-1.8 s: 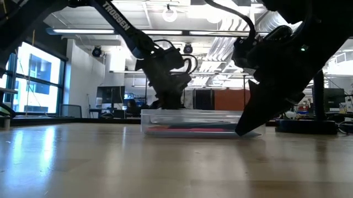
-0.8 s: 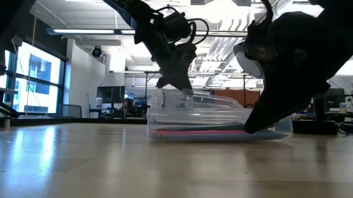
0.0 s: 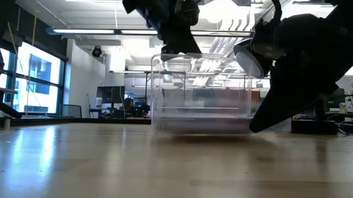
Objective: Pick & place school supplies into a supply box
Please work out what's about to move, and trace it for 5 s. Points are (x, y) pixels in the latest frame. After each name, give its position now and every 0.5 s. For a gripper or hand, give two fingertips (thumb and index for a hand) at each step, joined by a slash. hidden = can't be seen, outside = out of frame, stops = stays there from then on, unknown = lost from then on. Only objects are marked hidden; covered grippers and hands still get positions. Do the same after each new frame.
clear plastic supply box with hinged lid: (203, 96) (203, 98) (203, 99) (204, 99) (205, 108) (208, 117) (209, 120) (208, 120) (202, 120) (190, 119) (193, 119)
robot's left gripper: (199, 57)/(199, 57) (198, 52)/(198, 52) (197, 20)/(197, 20) (175, 56)/(175, 56) (177, 65)/(177, 65) (183, 100)/(183, 100) (183, 106)/(183, 106) (183, 107)/(183, 107) (184, 107)/(184, 107) (175, 82)/(175, 82) (171, 117)/(171, 117)
robot's right gripper: (248, 127)/(248, 127) (268, 126)/(268, 126) (253, 42)/(253, 42) (225, 21)/(225, 21) (213, 58)/(213, 58) (234, 86)/(234, 86) (233, 105)/(233, 105) (237, 118)/(237, 118) (223, 121)/(223, 121) (222, 120)/(222, 120) (220, 119)/(220, 119)

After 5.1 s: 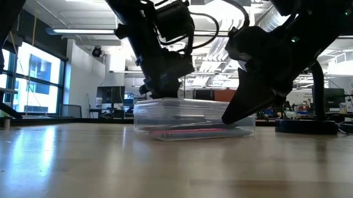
robot's left gripper: (178, 118)/(178, 118) (182, 117)/(182, 117) (184, 115)/(184, 115) (177, 115)/(177, 115) (192, 98)/(192, 98) (193, 99)/(193, 99) (187, 111)/(187, 111) (186, 114)/(186, 114) (185, 115)/(185, 115) (187, 104)/(187, 104) (169, 112)/(169, 112)
robot's right gripper: (220, 120)/(220, 120) (214, 120)/(214, 120) (206, 118)/(206, 118) (223, 113)/(223, 114) (224, 113)/(224, 113) (228, 117)/(228, 117) (222, 118)/(222, 118) (218, 117)/(218, 117) (208, 107)/(208, 107) (214, 117)/(214, 117) (215, 117)/(215, 117)

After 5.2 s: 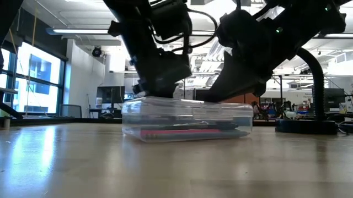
clear plastic supply box with hinged lid: (187, 120) (198, 120) (204, 120) (200, 120) (192, 119) (189, 117) (186, 117) (192, 118) (202, 118) (202, 115) (204, 120)
robot's left gripper: (174, 119)/(174, 119) (176, 119)/(176, 119) (177, 118)/(177, 118) (192, 111)/(192, 111) (192, 111)/(192, 111) (193, 111)/(193, 111) (193, 111)/(193, 111) (184, 115)/(184, 115) (160, 62)/(160, 62) (150, 27)/(150, 26) (153, 101)/(153, 101)
robot's right gripper: (210, 112)/(210, 112) (215, 97)/(215, 97) (230, 80)/(230, 80) (231, 116)/(231, 116) (218, 119)/(218, 119) (204, 124)/(204, 124) (192, 118)/(192, 118) (206, 121)/(206, 121) (232, 42)/(232, 42) (220, 20)/(220, 20) (211, 99)/(211, 99)

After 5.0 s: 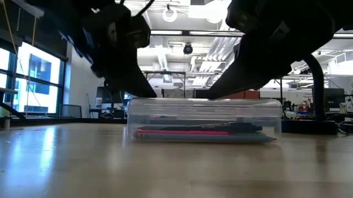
human hand on the left: outside outside outside outside outside outside outside (107, 77)/(102, 81) (82, 82)/(81, 86) (56, 88)/(60, 92) (120, 93)/(124, 96)
human hand on the right: outside outside outside outside (268, 87)/(264, 91) (210, 85)/(205, 87) (154, 84)/(151, 88) (108, 84)/(105, 89) (96, 90)/(93, 94) (84, 96)/(81, 100) outside
robot's left gripper: (153, 101)/(153, 101) (158, 97)/(158, 97) (118, 25)/(118, 25) outside outside (68, 21)/(67, 21) (58, 24)/(56, 23) (50, 30)/(45, 28) stops
robot's right gripper: (211, 99)/(211, 99) (207, 95)/(207, 95) outside outside outside (292, 21)/(292, 21) (284, 39)/(284, 39) stops

